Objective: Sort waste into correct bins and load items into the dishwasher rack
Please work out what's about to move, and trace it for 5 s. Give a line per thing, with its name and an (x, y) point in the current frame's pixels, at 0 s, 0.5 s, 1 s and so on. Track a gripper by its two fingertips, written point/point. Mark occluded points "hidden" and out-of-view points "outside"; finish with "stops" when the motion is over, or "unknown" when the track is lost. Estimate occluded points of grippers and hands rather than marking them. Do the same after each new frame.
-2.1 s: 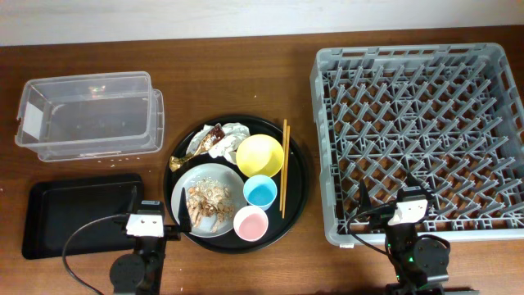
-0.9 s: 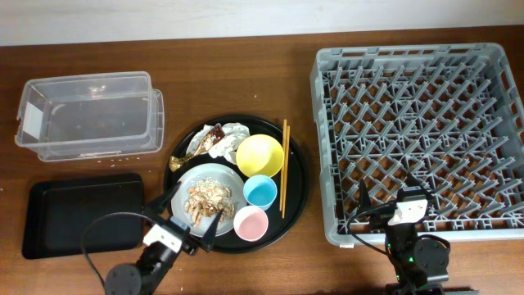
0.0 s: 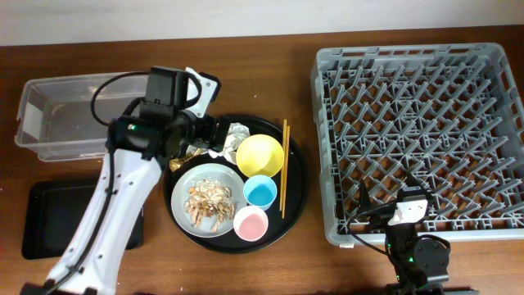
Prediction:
gold foil wrapper: (197, 147) (197, 147) (195, 144) (188, 135) (124, 113) (110, 127) (109, 128) (109, 128) hidden (112, 128) (112, 128)
small crumpled white tissue: (224, 146) (227, 146) (226, 146) (223, 145) (223, 145) (223, 145) (224, 145) (205, 125) (149, 100) (112, 111) (111, 112)
robot's left gripper: (187, 112)/(228, 126) (184, 145)/(207, 154) (180, 149)/(194, 154) (190, 153)/(190, 153) (101, 74)/(101, 74) (128, 90)/(152, 76) (199, 144)/(217, 142) (214, 149)/(214, 149) (95, 91)/(95, 91) (163, 111)/(181, 104) (195, 143)/(212, 142)

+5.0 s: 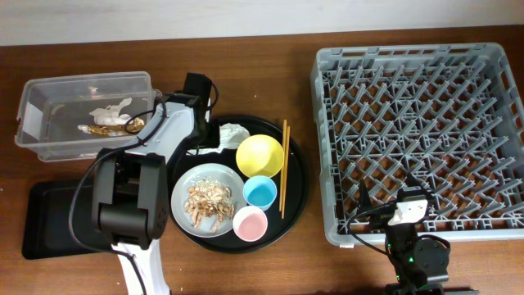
large white napkin: (219, 138) (170, 128) (121, 118) hidden hidden hidden hidden hidden hidden hidden hidden
robot's left gripper: (195, 143)/(212, 142) (130, 87)/(130, 87) (80, 134)/(113, 105) (173, 122)/(214, 113) (90, 140)/(128, 112) stops
robot's right gripper: (364, 180)/(407, 174) (364, 180)/(407, 174) (364, 180)/(407, 174) (364, 180)/(407, 174) (364, 180)/(407, 174) (363, 180)/(407, 174) (346, 177)/(363, 156) (214, 218)/(253, 193) (229, 228)/(245, 220) (227, 233)/(236, 229) (230, 220)/(231, 220)

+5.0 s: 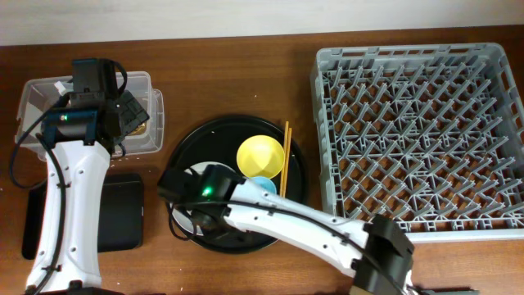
pink cup: hidden (367, 126) (463, 132) (445, 126) (451, 136) (460, 147) (460, 147) (460, 147) (460, 147) (460, 147) hidden
blue cup: (260, 193) (259, 195) (259, 195) (259, 195) (259, 195) (259, 195) (259, 195) (259, 193) (263, 185) (267, 177) (411, 141)
robot's right gripper: (230, 220)/(231, 220) (401, 95)/(402, 96) (473, 128)/(473, 128) (451, 120)/(451, 120) (463, 139)/(462, 144) (407, 150)/(415, 154) (241, 169)/(262, 162) (238, 194)/(256, 189) (239, 200)/(247, 197) (253, 180)/(253, 180) (411, 130)/(412, 130)

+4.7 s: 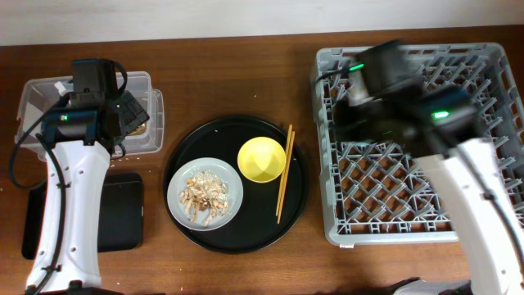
blue cup: hidden (411, 141) (389, 138) (402, 150) (415, 163) (418, 167) stops
yellow bowl: (261, 160) (261, 160) (261, 160) (261, 160) (261, 160) (261, 160) (261, 160) (261, 160) (261, 160) (263, 152) (348, 113)
robot's right gripper: (338, 124)/(339, 124) (419, 136)/(419, 136) (399, 133)/(399, 133) (416, 141)/(415, 144) (444, 160)/(451, 171) (423, 145)/(423, 145) (436, 171)/(436, 171) (299, 152)/(329, 144) (231, 155)/(251, 149) (240, 162)/(241, 162) (353, 80)/(353, 80)

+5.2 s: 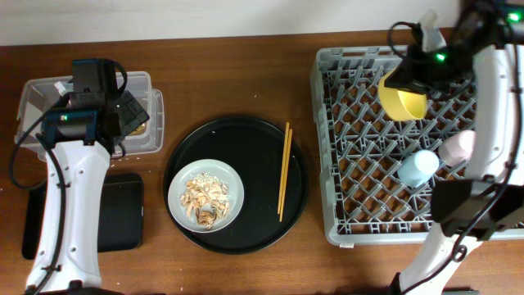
pink cup: (460, 147) (460, 147) (460, 147) (460, 147) (462, 148) (478, 147) (478, 148) (477, 149) stops
blue cup: (418, 168) (418, 168) (418, 168) (420, 169) (423, 170) (445, 175) hidden hidden hidden (436, 175) (436, 175)
yellow bowl: (402, 97) (401, 102) (413, 121) (417, 128) (420, 131) (435, 134) (434, 133) stops
wooden chopstick: (283, 168) (283, 168) (283, 168) (283, 168) (283, 168) (283, 168) (283, 168) (283, 168) (283, 168) (283, 168) (268, 170)
grey dishwasher rack: (423, 143) (423, 143) (423, 143) (423, 143) (425, 144) (440, 148) (438, 147) stops
robot's right gripper: (384, 85)/(384, 85) (403, 90)/(403, 91) (414, 102)/(415, 105) (428, 107)/(438, 113) (419, 133)/(419, 134) (407, 118)/(418, 122) (324, 144)/(354, 141) (332, 138)/(338, 138) (304, 124)/(322, 124) (284, 169)/(294, 171) (285, 170)/(293, 171)

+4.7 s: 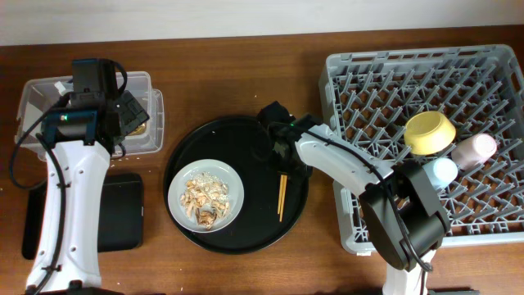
wooden chopstick: (286, 175) (291, 169) (301, 161) (337, 141) (347, 135) stops
wooden chopstick: (283, 168) (261, 171) (242, 173) (242, 173) (244, 173) (247, 173) (251, 172) (303, 149) (356, 128) (348, 137) (348, 137)
robot's right gripper: (283, 168)/(292, 170) (285, 169)/(292, 170) (309, 128)/(310, 128) (330, 122)/(360, 119) (228, 150)/(252, 148) (241, 156)/(246, 156) (242, 142)/(252, 140) (264, 150)/(264, 150) (352, 102)/(355, 101) (357, 123)/(396, 128) (447, 139)/(494, 166)

